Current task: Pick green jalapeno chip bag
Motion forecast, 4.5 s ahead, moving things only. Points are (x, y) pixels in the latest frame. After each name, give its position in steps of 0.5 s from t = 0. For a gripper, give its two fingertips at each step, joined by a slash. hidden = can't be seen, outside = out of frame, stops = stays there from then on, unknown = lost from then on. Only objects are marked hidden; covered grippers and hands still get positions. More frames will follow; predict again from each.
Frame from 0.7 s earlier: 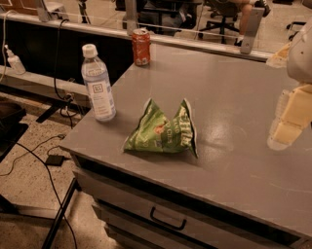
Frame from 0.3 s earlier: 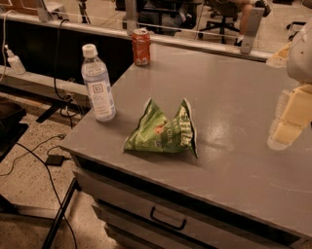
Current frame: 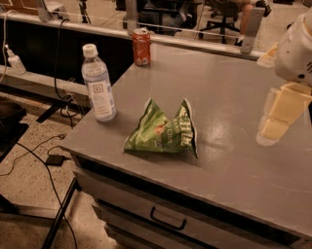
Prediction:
green jalapeno chip bag: (163, 131) (163, 131) (163, 131) (163, 132) (163, 132) (167, 135) (172, 136) (175, 135) (178, 128) (180, 124)
robot gripper: (265, 142)/(260, 63) (227, 140)/(222, 70) (200, 146)/(198, 78) (179, 155)/(180, 87) (157, 163)/(162, 96) (155, 160)/(160, 108) (154, 152)/(158, 122) (153, 145)/(156, 132) (155, 139)/(158, 130) (157, 134)/(160, 126)

